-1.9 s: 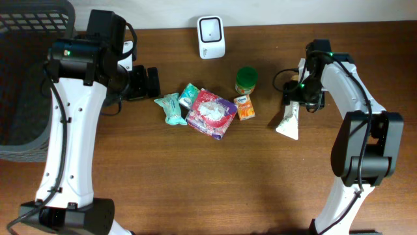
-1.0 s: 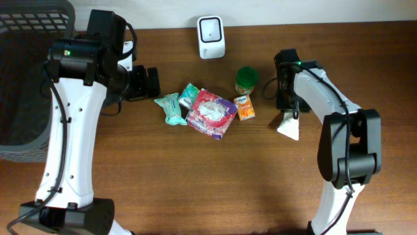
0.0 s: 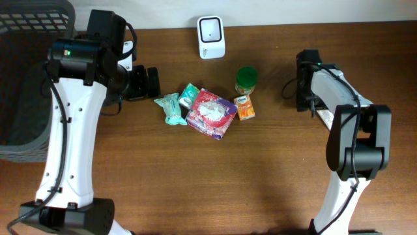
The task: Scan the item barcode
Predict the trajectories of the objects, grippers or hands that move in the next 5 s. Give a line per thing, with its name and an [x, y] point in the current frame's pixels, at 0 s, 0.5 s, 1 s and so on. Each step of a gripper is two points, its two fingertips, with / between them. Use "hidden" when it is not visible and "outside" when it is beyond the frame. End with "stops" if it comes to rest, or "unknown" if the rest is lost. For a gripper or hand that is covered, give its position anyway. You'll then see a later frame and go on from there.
white tube with gold cap: [319, 108] [289, 106] [283, 107] stops
green-lidded jar: [246, 80] [246, 80] [246, 80] [246, 80] [246, 81] [243, 78] [234, 67] [227, 64] [220, 50] [230, 17] [363, 62]
robot's right gripper: [308, 109]/[327, 107] [283, 98]/[301, 103] [273, 76]/[293, 79] [239, 61]/[262, 75] [239, 71]/[256, 86] [238, 80]/[253, 90] [233, 54]/[236, 69] [225, 55]/[227, 70] [217, 41]/[227, 49] [204, 12]/[221, 8] [345, 21]/[362, 28]

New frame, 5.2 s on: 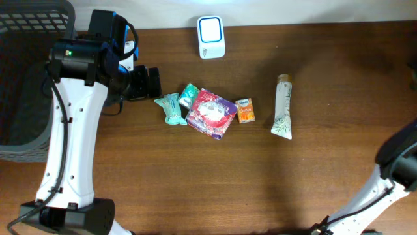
green-lidded jar: [416, 80] [412, 102] stops
small orange tissue pack: [245, 110] [245, 110] [245, 110] [243, 105] [237, 92] [230, 84] [225, 86] [225, 85] [225, 80] hidden hidden
robot's right gripper: [416, 64]/outside outside [293, 48]/[318, 57] [245, 110]/[258, 112] [266, 89]/[266, 89] [230, 85]/[230, 85] [228, 86]/[228, 86] [228, 83]/[228, 83] [227, 81]/[227, 81] [224, 26]/[224, 26] [224, 24]/[225, 24]

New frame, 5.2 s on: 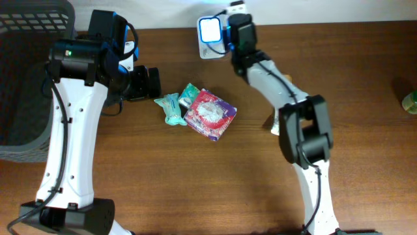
small teal tissue pack: [190, 96] [190, 96] [190, 96] [190, 97] [192, 98] [206, 97] [224, 96] [237, 91] [228, 75] [219, 58] [214, 56]
red and purple packet: [210, 115] [210, 115] [210, 115] [208, 120] [203, 129] stops
robot's right gripper: [238, 22]/[238, 22] [397, 72]/[397, 73] [353, 67]/[383, 75] [198, 68]/[222, 66] [205, 116]/[209, 116] [195, 91]/[210, 93] [219, 94]/[219, 94] [240, 93]/[244, 94] [228, 85]/[228, 85] [221, 55]/[221, 55] [219, 55]/[219, 55]

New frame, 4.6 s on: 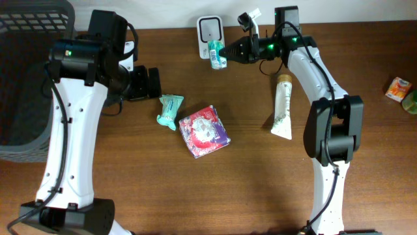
white tube with gold cap: [283, 107] [283, 107] [283, 107] [283, 107] [283, 107] [283, 107] [283, 107] [283, 107] [283, 107] [290, 110] [301, 114]
small teal tissue pack: [217, 55] [213, 57] [212, 57] hidden hidden hidden [384, 78] stops
robot's right gripper: [220, 54]/[220, 54] [216, 56]/[216, 56] [215, 57]/[215, 57] [246, 32]/[246, 32] [220, 15]/[220, 15] [388, 64]/[388, 64] [372, 65]/[398, 80] [230, 78]/[258, 76] [257, 100]/[285, 97] [283, 105]/[306, 104] [284, 107]/[294, 108]

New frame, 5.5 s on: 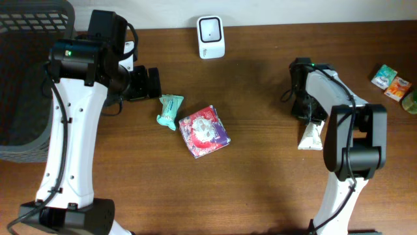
white tube with gold cap: [313, 119] [240, 103] [241, 102] [258, 105] [259, 105] [243, 87] [228, 68] [216, 54] [220, 55] [244, 70] [271, 93]
robot's right gripper: [311, 123]/[320, 125] [235, 103]/[245, 105] [240, 103]/[242, 103] [249, 102]/[260, 102] [257, 102]/[275, 107] [246, 96]/[247, 96] [206, 55]/[206, 55] [213, 55]/[213, 55] [213, 55]/[213, 55] [241, 64]/[242, 64] [252, 94]/[259, 93]

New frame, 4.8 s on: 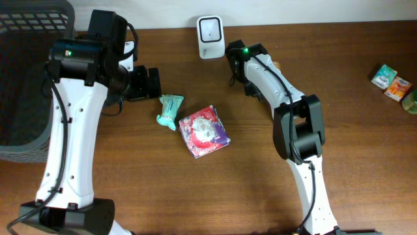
white tube with gold cap: [279, 93] [259, 94] [249, 65] [234, 50] [314, 62] [373, 86] stops
red and purple packet: [205, 131] [205, 131] [205, 131] [205, 131] [205, 131] [205, 131] [204, 132] [204, 132] [259, 102] [288, 101] [296, 103]
robot's right gripper: [271, 90]/[275, 89] [258, 77]/[276, 77] [248, 61]/[248, 61] [215, 44]/[215, 44] [341, 68]/[341, 69] [394, 85]/[401, 85] [230, 99]/[254, 99] [207, 127]/[217, 128] [271, 96]/[273, 96] [261, 98]/[282, 96] [280, 104]/[280, 104]

